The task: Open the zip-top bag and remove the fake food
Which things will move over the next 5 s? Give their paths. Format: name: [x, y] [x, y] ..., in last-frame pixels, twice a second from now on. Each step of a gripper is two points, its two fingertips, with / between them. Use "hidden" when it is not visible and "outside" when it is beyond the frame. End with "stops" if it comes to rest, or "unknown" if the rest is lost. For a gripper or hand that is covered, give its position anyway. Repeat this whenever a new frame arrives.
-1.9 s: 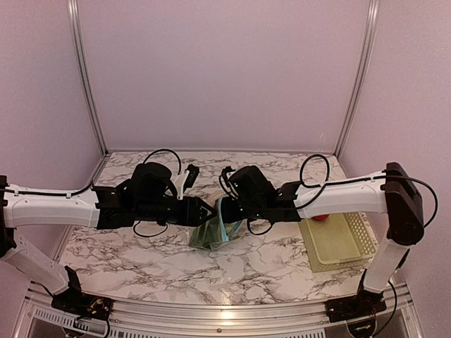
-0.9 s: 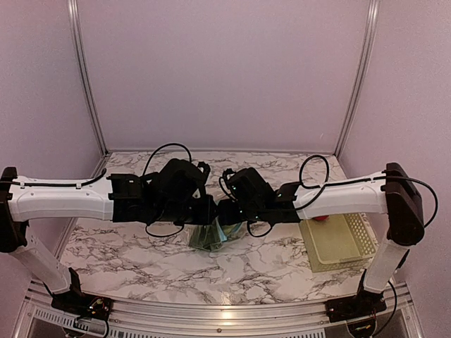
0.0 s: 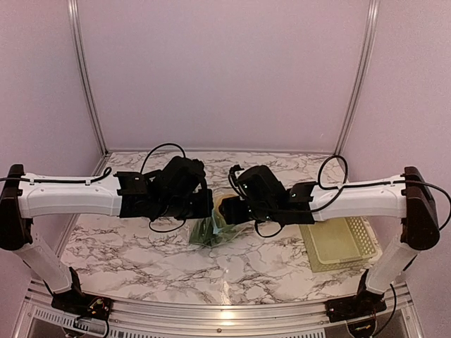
yellow-orange toy fruit: [225, 206] [235, 198] [279, 202] [316, 205] [314, 203] [316, 222] [339, 250] [335, 236] [333, 240] [337, 241] [338, 242]
robot's left gripper: [211, 205]/[211, 205] [209, 200]/[209, 200] [213, 200]/[213, 200] [214, 201]/[214, 201] [214, 201]/[214, 201] [215, 201]/[215, 201] [216, 201]/[216, 201] [223, 204]/[223, 204] [226, 205]/[226, 205] [211, 199]/[221, 197] [205, 199]/[214, 197]
robot's right gripper: [220, 209]/[240, 205] [227, 201]/[247, 197] [275, 194]/[294, 196] [312, 199]/[328, 207] [307, 196]/[323, 205] [306, 195]/[326, 204] [297, 190]/[313, 194] [249, 205]/[260, 205] [232, 210]/[241, 210] [227, 212]/[236, 213] [228, 211]/[239, 214]

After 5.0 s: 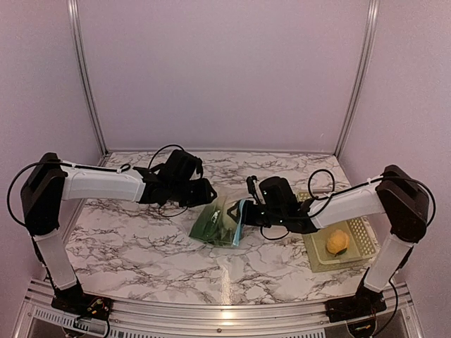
white toy radish with leaves: [228, 220] [228, 222] [227, 222] [234, 219] [244, 216] [281, 217] [313, 216] [318, 230] [319, 234] stops
robot's left gripper: [207, 197]/[215, 195] [218, 204]/[224, 202] [218, 207]/[222, 205] [213, 205]/[217, 203] [212, 204]/[216, 203] [212, 204]/[216, 203] [210, 203]/[215, 202] [210, 204]/[214, 203] [209, 200]/[215, 198] [202, 199]/[207, 197] [198, 204]/[201, 203]
robot's right gripper: [228, 212]/[240, 214] [228, 213]/[243, 216] [223, 215]/[235, 216] [227, 210]/[240, 211] [237, 209]/[249, 210] [267, 208]/[280, 208] [315, 198]/[327, 200] [315, 209]/[331, 210] [308, 199]/[323, 201] [267, 216]/[274, 218] [246, 221]/[251, 223]

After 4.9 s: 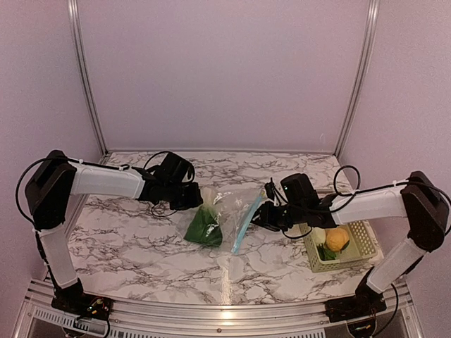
robot's left gripper: [198, 202]/[201, 201] [197, 207]/[198, 207] [197, 213]/[198, 212] [197, 214]/[199, 214] [197, 215]/[199, 215] [198, 215]/[199, 215] [198, 215]/[199, 215] [198, 215]/[199, 215] [198, 214]/[199, 214] [199, 214]/[200, 214] [202, 215]/[203, 215]
robot's right gripper: [249, 220]/[254, 222] [240, 216]/[245, 219] [235, 210]/[240, 213] [237, 208]/[241, 210] [230, 209]/[233, 211] [225, 215]/[228, 217] [228, 225]/[235, 227] [245, 231]/[251, 233] [250, 225]/[255, 226] [239, 221]/[241, 223] [225, 220]/[235, 225]

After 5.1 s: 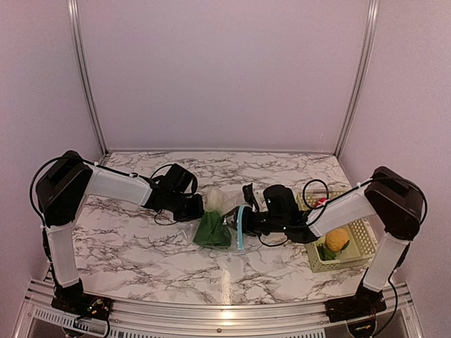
clear zip-top bag with blue zipper: [216, 221] [218, 222] [217, 223] [216, 221] [215, 218] [205, 208] [201, 199] [199, 197] stops
green toy bok choy: [213, 223] [217, 224] [217, 225] [217, 223] [218, 221] [228, 220] [238, 235] [256, 229] [285, 217] [317, 210] [332, 214]
robot's left gripper: [204, 215]/[205, 215] [210, 218]/[211, 218] [186, 206]/[195, 203] [183, 225]/[192, 222] [185, 222]/[185, 222] [171, 204]/[171, 204] [166, 189]/[166, 189] [160, 188]/[160, 188] [160, 190]/[160, 190] [161, 185]/[161, 185] [161, 185]/[162, 184]
robot's right gripper: [220, 220]/[230, 225] [216, 226]/[226, 228] [221, 228]/[222, 228] [221, 225]/[223, 226] [222, 221]/[223, 222] [229, 220]/[231, 220] [239, 234]/[241, 234] [254, 231]/[256, 231] [292, 209]/[294, 209] [322, 209]/[325, 210] [339, 210]/[341, 210]

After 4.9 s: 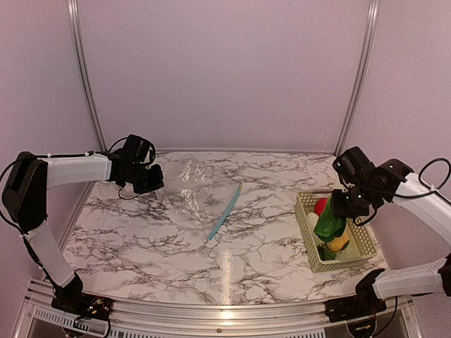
yellow-orange toy fruit: [338, 239] [338, 239] [345, 247] [351, 251] stops
green toy bok choy: [332, 213] [334, 215] [329, 228] [333, 235] stops
robot's left gripper: [161, 185]/[162, 185] [158, 183]/[163, 181] [154, 178]/[165, 174] [166, 177]/[189, 169] [169, 171]/[191, 162] [162, 162]/[185, 153] [158, 159]/[181, 150] stops
robot's right gripper: [337, 211]/[340, 211] [336, 211]/[344, 211] [327, 204]/[351, 205] [308, 169]/[331, 175] [291, 142]/[314, 151] [283, 136]/[305, 144] [286, 132]/[308, 140] [286, 135]/[308, 143] stops

